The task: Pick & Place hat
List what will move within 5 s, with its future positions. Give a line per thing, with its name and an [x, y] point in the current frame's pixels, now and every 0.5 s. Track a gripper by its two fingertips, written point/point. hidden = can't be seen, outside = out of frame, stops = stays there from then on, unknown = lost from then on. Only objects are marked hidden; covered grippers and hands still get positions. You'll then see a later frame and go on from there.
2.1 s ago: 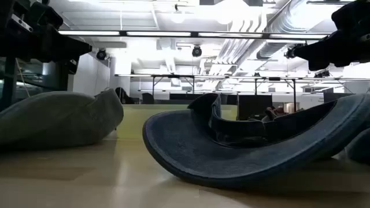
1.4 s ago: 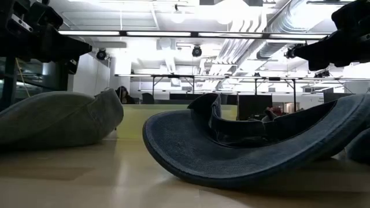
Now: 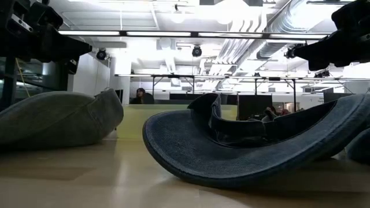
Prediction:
robot's left gripper: [89, 50]/[89, 50] [89, 50]/[89, 50] [90, 50]/[90, 50] [97, 41]/[97, 41] [99, 37]/[99, 37] [106, 44]/[105, 29] [116, 47]/[123, 27] [123, 47]/[135, 29] [105, 53]/[118, 35] [80, 55]/[97, 39] [78, 82]/[87, 70]

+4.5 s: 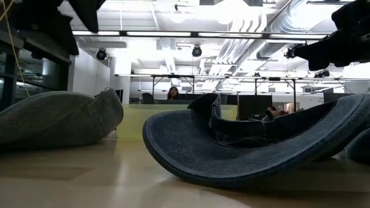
olive green cap: [62, 120] [62, 120] [62, 120] [62, 120] [62, 121] [63, 121] [63, 121] [63, 121] [57, 119] [58, 105] [66, 84]
robot's left gripper: [80, 55]/[97, 39] [78, 82]/[87, 70] [88, 89]/[105, 75] [92, 101]/[115, 93] [86, 127]/[113, 118] [69, 128]/[97, 116] [65, 127]/[95, 116] [63, 128]/[93, 119] [73, 123]/[79, 121] [76, 109]/[76, 109] [104, 60]/[104, 60]

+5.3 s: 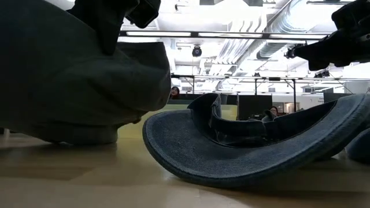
olive green cap: [71, 78] [71, 77] [68, 78] [96, 61] [124, 44] [151, 27] [167, 44] [182, 62] [188, 76] [188, 89] [188, 101]
robot's left gripper: [108, 55]/[108, 55] [106, 54]/[106, 54] [101, 55]/[101, 55] [116, 12]/[116, 12] outside outside [177, 18]/[177, 18] [187, 46]/[187, 46] [193, 74]/[193, 74] [193, 89]/[193, 89] [192, 92]/[192, 94]

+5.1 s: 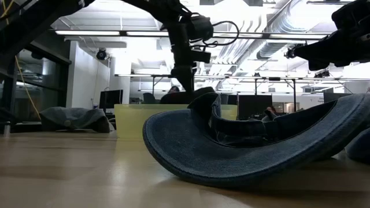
robot's left gripper: [190, 92]/[189, 95] [186, 91]/[183, 96] [177, 80]/[179, 83] [159, 71]/[165, 72] [151, 68]/[158, 68] [148, 69]/[156, 69] [142, 59]/[151, 57] [123, 67]/[136, 63] [103, 82]/[118, 81] [105, 92]/[119, 91] [105, 96]/[120, 97]

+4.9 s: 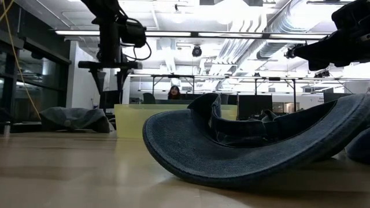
gray cap: [75, 120] [75, 120] [75, 120] [75, 120] [77, 120] [83, 115] [89, 109] [95, 104] [102, 96] [109, 87] [114, 78]
robot's left gripper: [104, 93]/[118, 94] [99, 99]/[119, 103] [86, 98]/[106, 104] [81, 110]/[100, 119] [82, 116]/[97, 124] [92, 122]/[92, 122] [94, 108]/[94, 108] [103, 92]/[103, 92] [110, 79]/[110, 79] [119, 70]/[119, 70] [125, 63]/[125, 63]

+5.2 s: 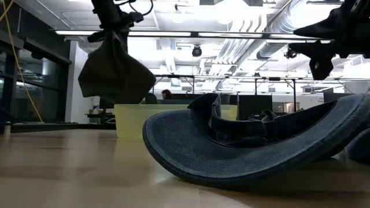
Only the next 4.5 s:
gray cap: [115, 74] [100, 106] [97, 113] [97, 113] [97, 113] [97, 113] [99, 114] [101, 114] [103, 115] [108, 115]
robot's left gripper: [127, 58]/[127, 58] [121, 63]/[121, 63] [114, 63]/[114, 63] [93, 66]/[93, 66] [72, 91]/[80, 91] [75, 92]/[99, 88] [65, 103]/[91, 97] [67, 120]/[92, 113] [88, 122]/[109, 111] [101, 117]/[119, 104]
robot's right gripper: [293, 33]/[288, 45] [293, 40]/[286, 53] [262, 39]/[259, 48] [203, 54]/[203, 54] [220, 70]/[221, 72] [261, 65]/[260, 69] [278, 52]/[276, 57] stops

